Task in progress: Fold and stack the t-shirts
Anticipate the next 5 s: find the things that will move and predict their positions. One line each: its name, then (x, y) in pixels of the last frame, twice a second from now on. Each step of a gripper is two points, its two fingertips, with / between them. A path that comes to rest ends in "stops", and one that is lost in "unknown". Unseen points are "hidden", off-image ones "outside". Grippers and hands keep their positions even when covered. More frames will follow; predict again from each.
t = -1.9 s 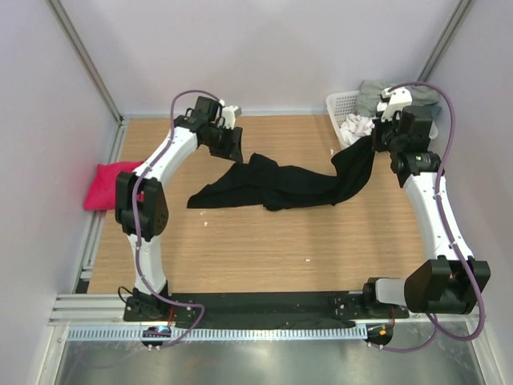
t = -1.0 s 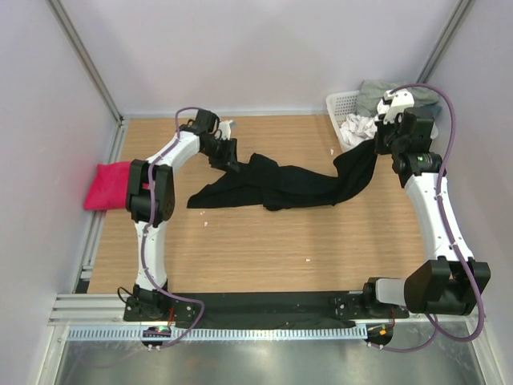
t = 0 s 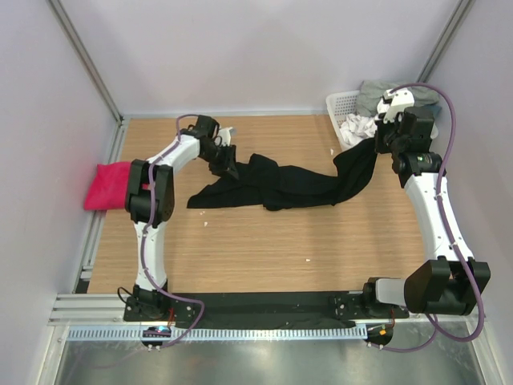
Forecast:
robot's left gripper: (233, 178)/(239, 178) (234, 175)/(237, 175) (236, 177)/(236, 177) (233, 178)/(238, 178) (233, 180)/(239, 180) (237, 180)/(237, 180) (233, 162)/(233, 162) (226, 161)/(236, 164) (226, 169)/(234, 169) (228, 169)/(235, 169) (233, 175)/(240, 174)

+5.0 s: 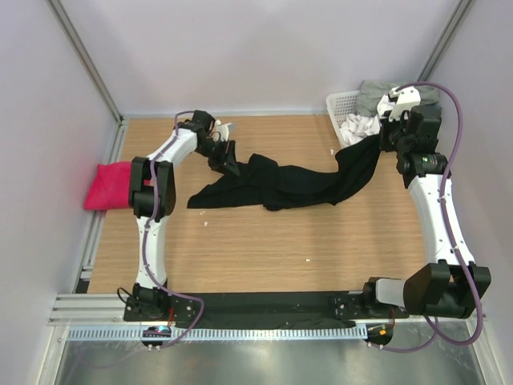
black t-shirt: (293, 181) (292, 182) (293, 182) (293, 175) (294, 163) (298, 153) (309, 167) (304, 197) (279, 204) (266, 179) (290, 136)
robot's left gripper: (233, 175)/(240, 174) (236, 183)/(241, 182) (239, 182)/(240, 182) (230, 158)/(230, 158) (211, 119)/(211, 119) (172, 103)/(172, 103) (138, 95)/(138, 96) (177, 132)/(177, 132) (186, 146)/(187, 146) (184, 121)/(184, 121) (153, 92)/(153, 93)
robot's right gripper: (383, 132)/(383, 132) (383, 132)/(384, 132) (384, 137)/(385, 137) (390, 128)/(391, 128) (423, 76)/(424, 76) (445, 72)/(446, 72) outside (424, 71)/(425, 71) (348, 99)/(349, 98) (336, 87)/(337, 87) (404, 40)/(405, 40)

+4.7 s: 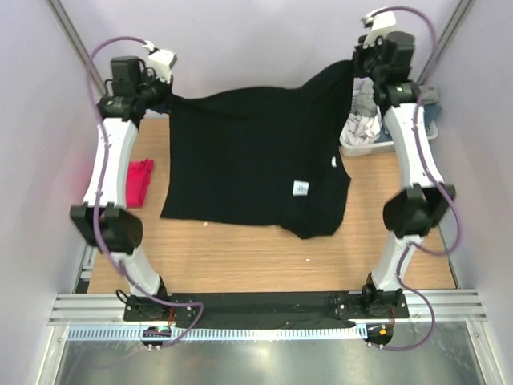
black t-shirt: (261, 156) (312, 120) (298, 166) (277, 195) (259, 191) (255, 187) (255, 187) (255, 191) (255, 197) (256, 202) (256, 203)
robot's left gripper: (174, 99)/(174, 99) (136, 102)/(137, 102) (117, 89)/(117, 89) (173, 124)/(173, 124) (174, 132)/(174, 132) (174, 124)/(174, 124) (173, 130)/(173, 130) (176, 146)/(176, 146) (175, 153)/(175, 153) (174, 158)/(174, 158) (174, 172)/(175, 172)
robot's right gripper: (355, 56)/(356, 55) (431, 54)/(433, 54) (477, 34)/(478, 33) (359, 63)/(360, 63) (322, 104)/(323, 104) (320, 100)/(320, 100) (326, 103)/(327, 102) (329, 122)/(329, 122) (331, 127)/(332, 127) (328, 161)/(329, 161) (328, 178)/(328, 178)

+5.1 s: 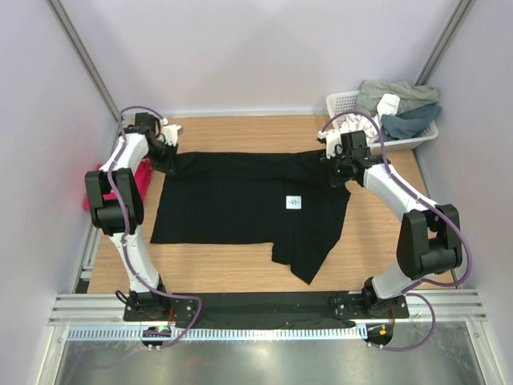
robot's left gripper: (174, 175)/(175, 175) (161, 164)/(173, 165) (171, 166)/(179, 166) (180, 176)/(187, 175) (181, 180)/(188, 179) (181, 178)/(188, 177) (181, 177)/(188, 176) (191, 163)/(197, 162) (188, 163)/(196, 162) (177, 162)/(186, 161) (177, 169)/(185, 168)
robot's right gripper: (328, 180)/(328, 179) (322, 171)/(330, 168) (307, 172)/(317, 167) (298, 176)/(309, 169) (296, 174)/(297, 173) (277, 184)/(280, 182) (308, 160)/(317, 157) (311, 171)/(319, 170) (318, 159)/(327, 158) (319, 155)/(323, 154) (326, 157)/(330, 156)

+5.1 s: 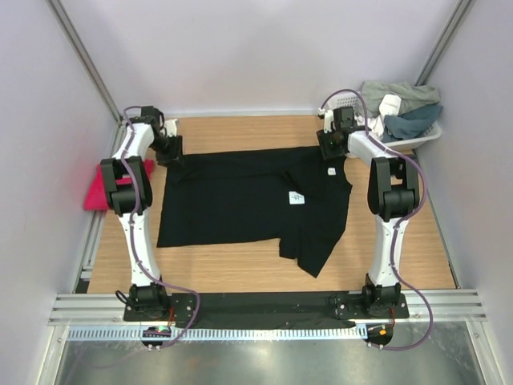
robot's left gripper: (176, 168)/(184, 168) (172, 171)/(181, 170) (173, 185)/(181, 184) (174, 184)/(180, 183) (172, 183)/(172, 183) (168, 180)/(168, 180) (169, 186)/(169, 186) stops
robot's right gripper: (324, 157)/(333, 154) (320, 149)/(334, 144) (317, 173)/(329, 168) (317, 172)/(329, 168) (318, 183)/(330, 178) (317, 185)/(329, 183) (315, 187)/(324, 188) (314, 193)/(322, 194) (318, 196)/(318, 196) (325, 193)/(325, 193) (330, 195)/(330, 195)

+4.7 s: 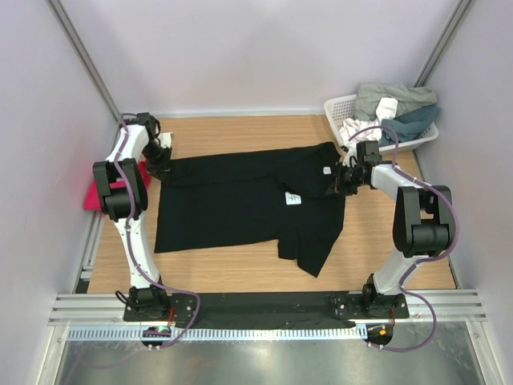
robot's left gripper: (169, 183)/(169, 183) (169, 183)/(169, 183) (165, 177)/(177, 176) (176, 170)/(185, 169) (177, 172)/(186, 171) (177, 171)/(185, 170) (176, 163)/(184, 162) (168, 142)/(186, 140) (169, 161)/(191, 159) (163, 171)/(185, 165) (158, 192)/(182, 189)
robot's right gripper: (327, 194)/(327, 194) (333, 196)/(333, 196) (328, 184)/(342, 187) (324, 167)/(336, 169) (305, 163)/(317, 163) (308, 167)/(320, 167) (306, 164)/(318, 161) (313, 157)/(327, 152) (306, 224)/(313, 209) (305, 251)/(305, 233) (307, 268)/(304, 252)

